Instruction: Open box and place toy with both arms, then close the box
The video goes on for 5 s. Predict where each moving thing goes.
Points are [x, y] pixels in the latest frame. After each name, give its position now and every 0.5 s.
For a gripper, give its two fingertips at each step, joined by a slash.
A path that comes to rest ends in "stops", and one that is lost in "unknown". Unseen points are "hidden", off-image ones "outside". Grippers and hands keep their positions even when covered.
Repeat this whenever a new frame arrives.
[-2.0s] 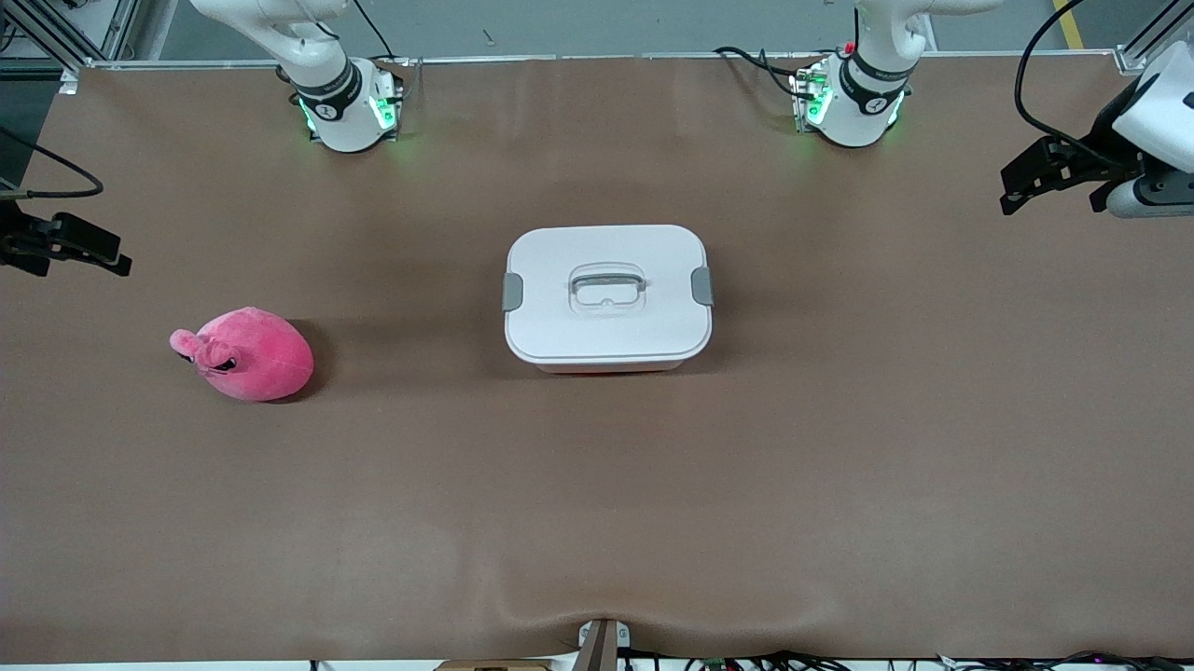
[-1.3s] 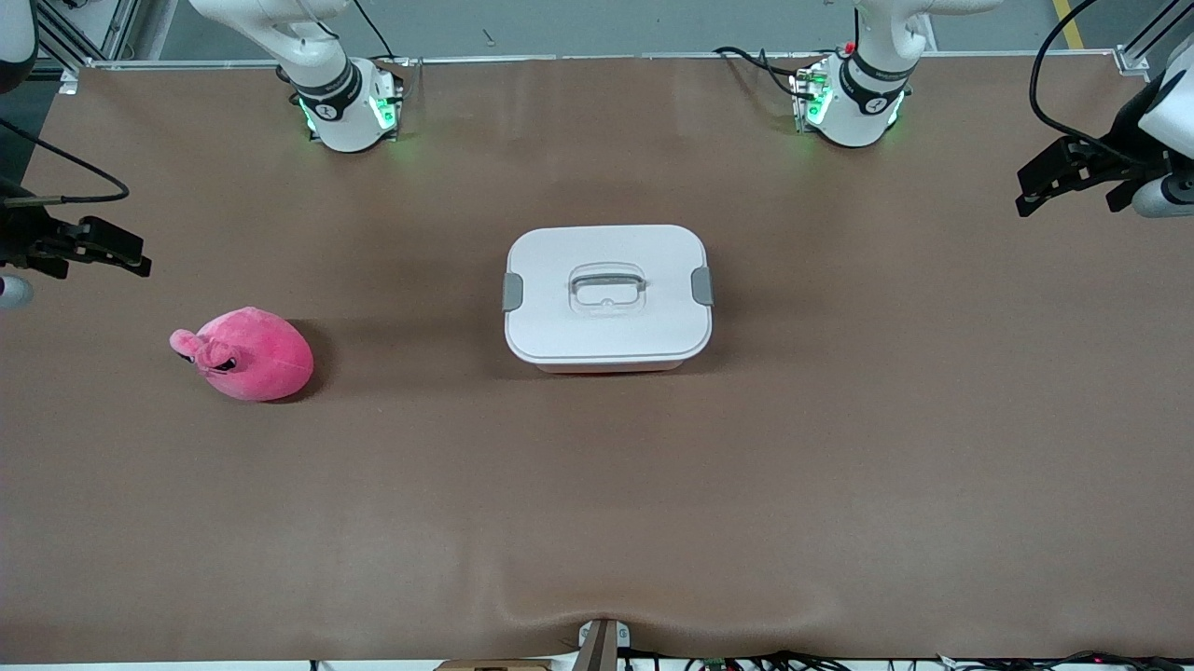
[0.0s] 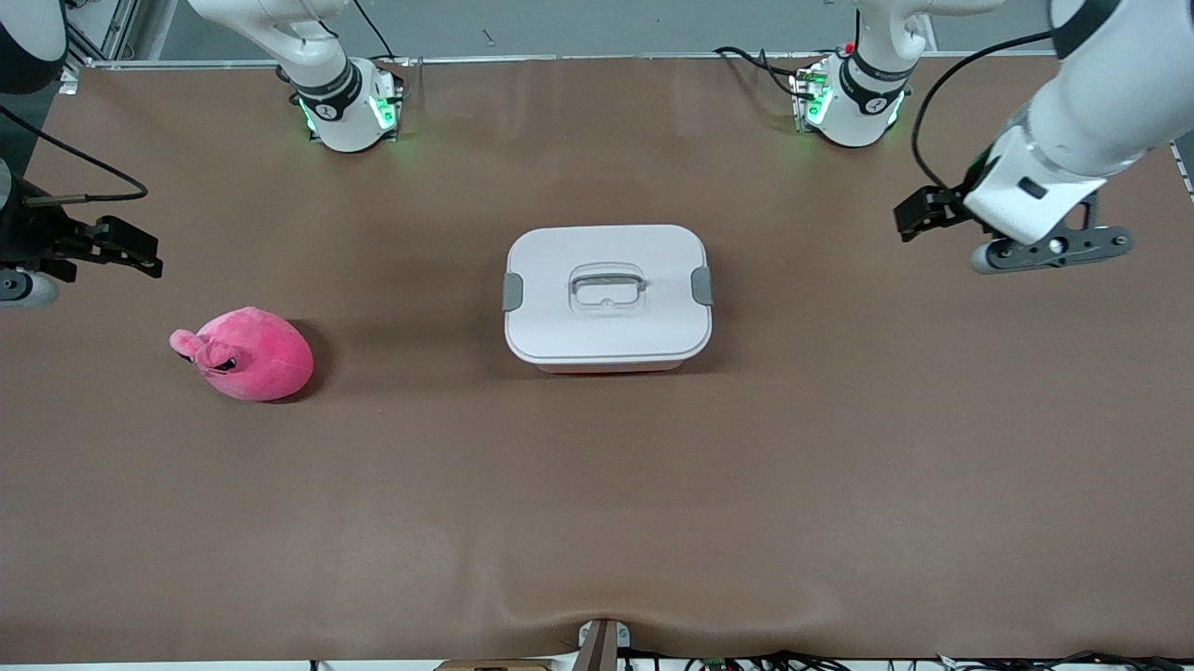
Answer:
pink plush toy: [248, 354] [248, 354] [248, 354] [248, 354] [248, 354] [248, 354] [248, 354] [241, 358] [240, 352] [256, 337] [280, 324]
robot's left gripper: [906, 236]/[980, 227] [808, 255]/[875, 234] [734, 272]/[789, 238] [655, 285]/[692, 239] [617, 293]/[637, 243] [608, 294]/[613, 257] [609, 286]/[610, 267] [610, 284]/[611, 272] stops
robot's right gripper: [76, 274]/[156, 270] [70, 272]/[148, 269] [68, 273]/[146, 271] [153, 322]/[221, 315] [202, 346]/[261, 337] [177, 348]/[233, 339] [198, 354]/[225, 349] [200, 352]/[207, 351] [178, 335]/[183, 332] [198, 318]/[203, 315] [228, 306]/[232, 301]

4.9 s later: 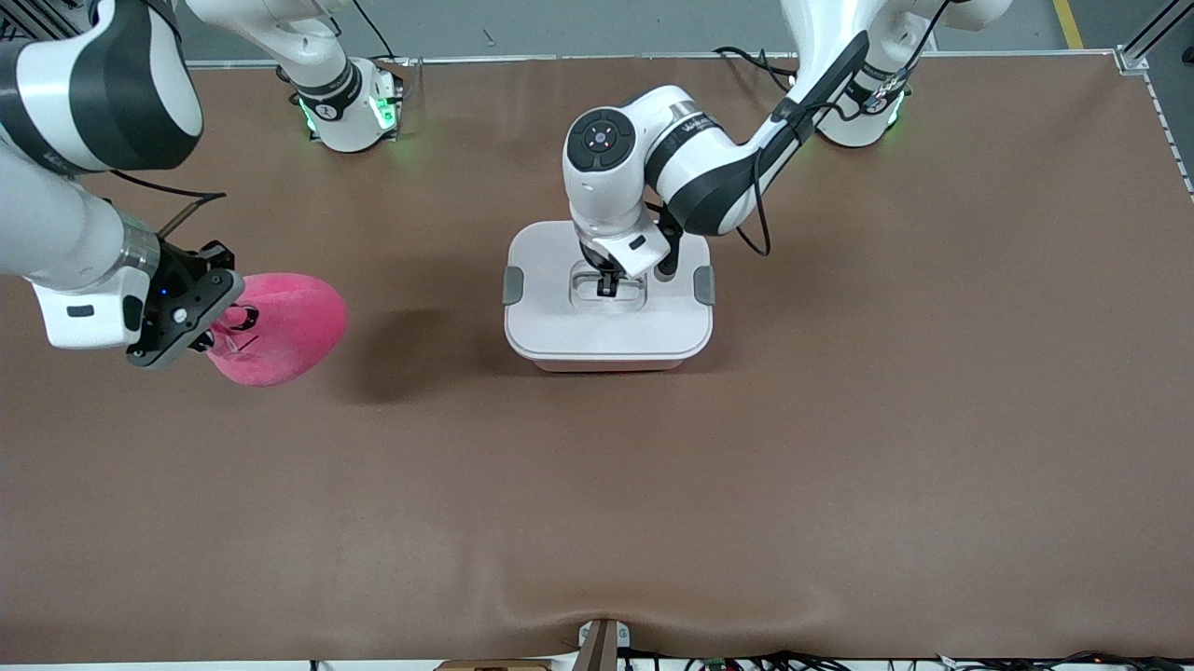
white box lid with grey handle: [608, 289] [618, 280] [667, 282] [767, 295] [842, 302] [900, 306] [953, 309] [951, 301] [949, 293] [916, 286] [856, 280]
pink plush toy: [274, 328] [318, 300] [359, 285] [460, 280] [509, 284] [528, 293] [546, 302] [562, 304] [578, 307] [596, 307] [614, 306]
robot's left gripper: [611, 281]/[612, 277] [621, 273]/[621, 269] [671, 275]/[671, 271] [773, 292]/[774, 287] [867, 299]/[870, 294] [939, 310]/[941, 305] [975, 311]/[978, 307] [973, 306]/[976, 302] [970, 296]/[973, 291] [964, 283]/[967, 278] [904, 271]/[907, 266]
robot's right gripper: [224, 309]/[229, 305] [271, 277]/[274, 272] [325, 256]/[328, 251] [421, 247]/[421, 241] [527, 239]/[525, 235] [558, 241]/[555, 237] [545, 256]/[542, 252] [544, 268]/[542, 264] [545, 273]/[538, 264] [539, 294]/[512, 249] [424, 310]/[433, 248]

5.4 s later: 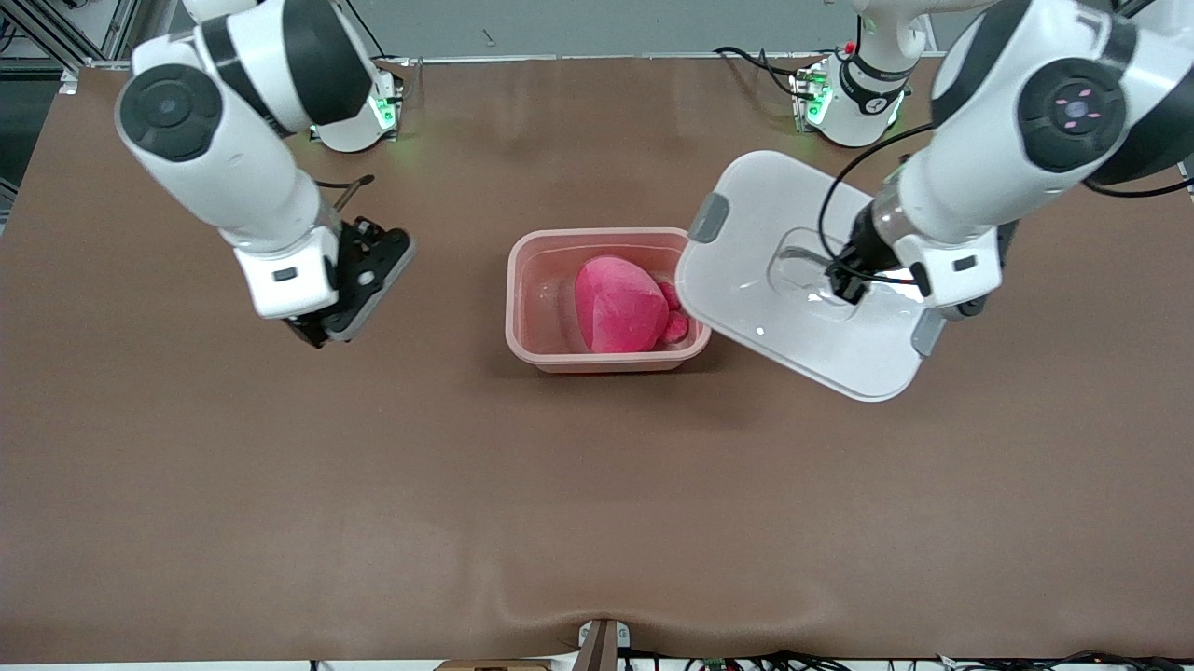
white box lid with grey handle: [813, 276] [747, 288] [681, 301] [643, 305] [621, 305] [611, 301] stops
robot's left gripper: [830, 276]/[832, 271] [746, 289]/[747, 284] [685, 296]/[685, 291] [645, 299]/[645, 295] [617, 291]/[616, 287] [608, 290]/[608, 286] [609, 283]/[609, 279] [608, 279]/[608, 276] [610, 282]/[610, 278] [612, 286]/[611, 281] [613, 301]/[614, 262]
robot's right gripper: [343, 335]/[385, 279] [175, 318]/[241, 277] [52, 268]/[132, 256] [11, 251]/[87, 253] [17, 241]/[93, 246] [31, 247]/[108, 249] stops

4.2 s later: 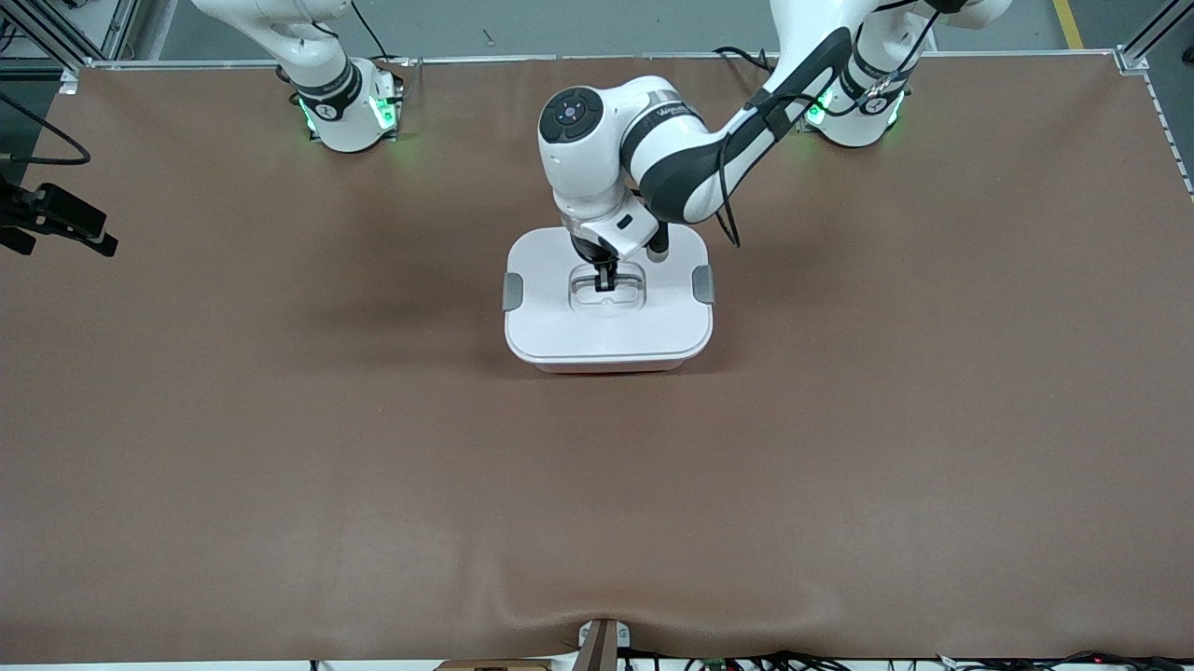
robot's left gripper: [610, 283]/[610, 280] [613, 295]/[612, 274] [626, 296]/[630, 245] [713, 264]/[736, 206] [861, 265]/[903, 209] [958, 247]/[1024, 209] [984, 239]/[1062, 216] [1022, 226]/[1107, 213] [1026, 216]/[1111, 206] [1011, 197]/[1093, 191] [1013, 197]/[1095, 191]

